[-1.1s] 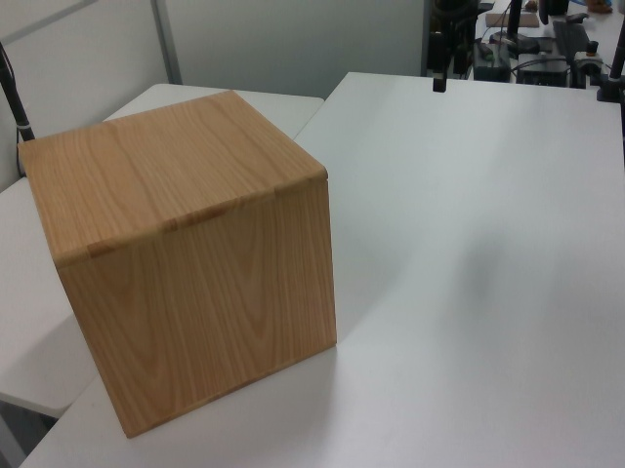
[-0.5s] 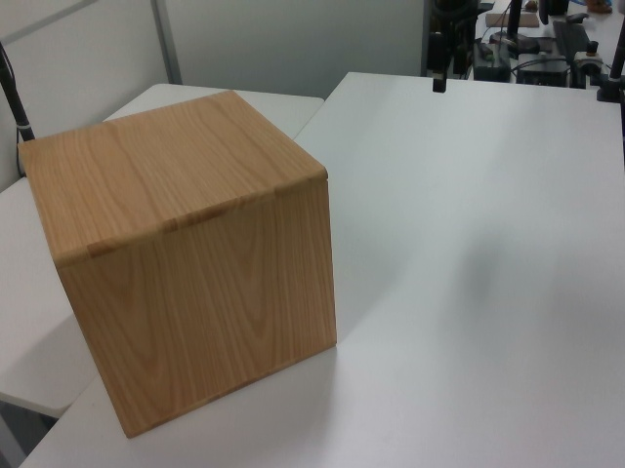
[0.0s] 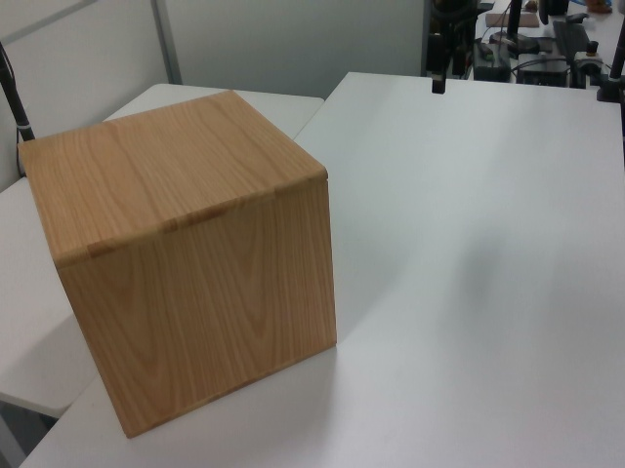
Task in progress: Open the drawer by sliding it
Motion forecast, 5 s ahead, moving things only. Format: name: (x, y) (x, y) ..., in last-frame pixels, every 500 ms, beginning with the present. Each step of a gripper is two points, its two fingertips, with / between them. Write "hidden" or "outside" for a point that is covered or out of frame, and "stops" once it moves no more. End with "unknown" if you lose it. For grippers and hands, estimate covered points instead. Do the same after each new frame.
gripper: (457, 76)/(439, 93) (458, 78)/(440, 95) (460, 78)/(439, 96) (432, 101)/(398, 113) (387, 113)/(348, 105) (355, 138)/(315, 124) (327, 156)/(289, 140) (320, 166)/(287, 153) (285, 159)/(278, 155) (286, 161)/(278, 157) (288, 166)/(278, 161)

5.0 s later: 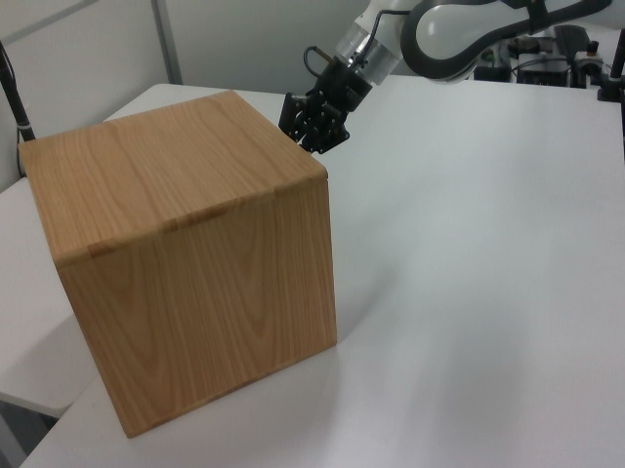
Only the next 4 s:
wooden drawer: hidden hidden (262, 181) (296, 170) (318, 164) (325, 162) stops
gripper: (288, 166)/(278, 161) (289, 165)/(283, 162) (308, 159)/(302, 156) (347, 148)/(340, 145) (372, 140)/(365, 137) (393, 130)/(369, 120) (430, 98)/(390, 84) (480, 75)/(449, 83) (500, 52)/(486, 78)

